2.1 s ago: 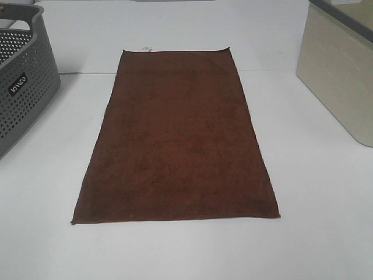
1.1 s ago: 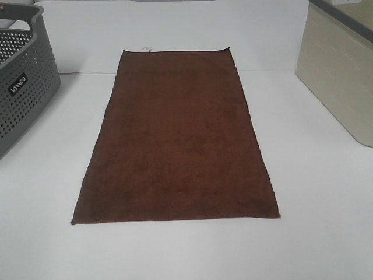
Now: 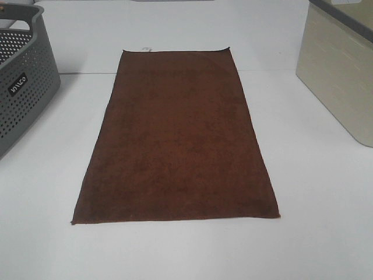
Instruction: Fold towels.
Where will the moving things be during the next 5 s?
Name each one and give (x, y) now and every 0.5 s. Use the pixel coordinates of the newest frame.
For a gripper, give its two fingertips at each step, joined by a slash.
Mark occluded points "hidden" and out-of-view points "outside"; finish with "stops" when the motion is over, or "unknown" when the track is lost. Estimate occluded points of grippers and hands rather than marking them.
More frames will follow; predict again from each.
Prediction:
left gripper: outside outside outside outside outside (20, 147)/(2, 164) (68, 163)/(34, 181) (85, 176)/(55, 193) (106, 185)/(83, 198) (112, 186)/(107, 190) (108, 180)/(105, 183)
right gripper: outside outside outside outside outside (353, 159)/(372, 179) (305, 173)/(359, 193) (279, 173)/(321, 189) (253, 182)/(287, 192) (250, 182)/(263, 186) (253, 179)/(258, 182)

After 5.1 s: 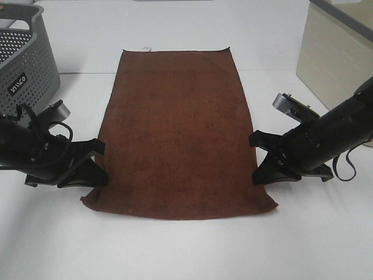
brown towel: (177, 141) (170, 166) (163, 186) (160, 147) (162, 129) (164, 120) (165, 112) (166, 103) (166, 107) stops
left gripper: (108, 179)/(105, 183) (85, 221)/(82, 225) (67, 248)/(64, 253) (79, 166)/(77, 170) (94, 120)/(91, 123) (102, 98)/(99, 101) (107, 81)/(105, 83) (113, 64)/(110, 66) (122, 61)/(99, 68) (120, 68)/(93, 79) (114, 84)/(83, 98)
right gripper: (254, 178)/(257, 181) (256, 216)/(260, 219) (255, 242)/(258, 246) (227, 154)/(230, 157) (221, 111)/(224, 113) (223, 94)/(226, 96) (225, 82)/(229, 84) (227, 70)/(231, 71) (217, 66)/(245, 67) (219, 67)/(251, 70) (221, 80)/(256, 85)

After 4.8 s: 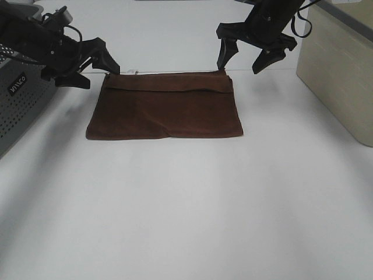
brown towel: (166, 107) (166, 107) (166, 107) (166, 107) (167, 108) (164, 126) (164, 155) (164, 135) (160, 125) (157, 125) (157, 125)
left gripper: (118, 72)/(89, 85) (107, 101)/(75, 116) (107, 116)/(77, 129) (113, 120)/(94, 126) (109, 128)/(105, 130) (96, 148)/(92, 149) (80, 185)/(76, 187) (89, 135)/(85, 137) (93, 111)/(89, 112) (96, 111)/(83, 116) (103, 110)/(72, 119)
right gripper: (220, 68)/(255, 72) (223, 97)/(257, 104) (220, 110)/(252, 116) (220, 119)/(242, 120) (231, 125)/(235, 124) (239, 131)/(244, 130) (255, 175)/(261, 174) (245, 130)/(249, 129) (234, 113)/(239, 114) (224, 117)/(242, 120) (219, 109)/(258, 116)

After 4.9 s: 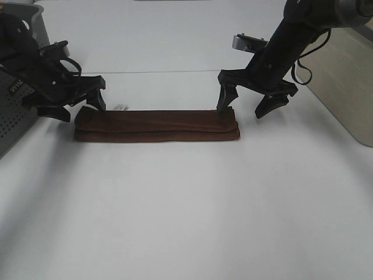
brown towel: (157, 125) (155, 126) (154, 126) (138, 112) (163, 115) (176, 120) (177, 121) (180, 121) (184, 120) (188, 120) (188, 121)
left gripper: (104, 109)/(69, 119) (99, 114)/(79, 120) (94, 118)/(88, 121) (91, 75)/(87, 76) (157, 79)/(154, 81) (204, 69)/(178, 84) (169, 52)/(136, 68) (147, 48)/(114, 62) (136, 48)/(103, 61) (131, 49)/(98, 61) (131, 51)/(98, 63)
right gripper: (219, 110)/(258, 117) (220, 107)/(258, 113) (220, 104)/(259, 108) (221, 80)/(262, 88) (226, 61)/(270, 69) (231, 57)/(276, 66) (192, 61)/(230, 82) (174, 79)/(208, 99) (168, 101)/(200, 116) (177, 100)/(209, 114) (189, 99)/(222, 110)

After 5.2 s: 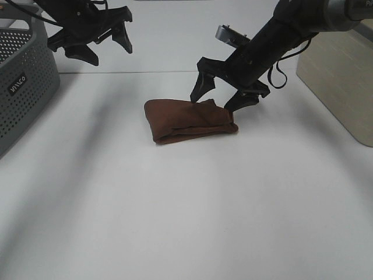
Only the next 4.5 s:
left gripper: (131, 52)/(97, 64) (104, 38)/(65, 43) outside outside outside outside outside outside outside outside
right gripper: (194, 100)/(227, 110) (208, 78)/(246, 86) (240, 47)/(286, 53) (304, 68)/(357, 69) (371, 196)/(372, 210) outside outside outside outside outside

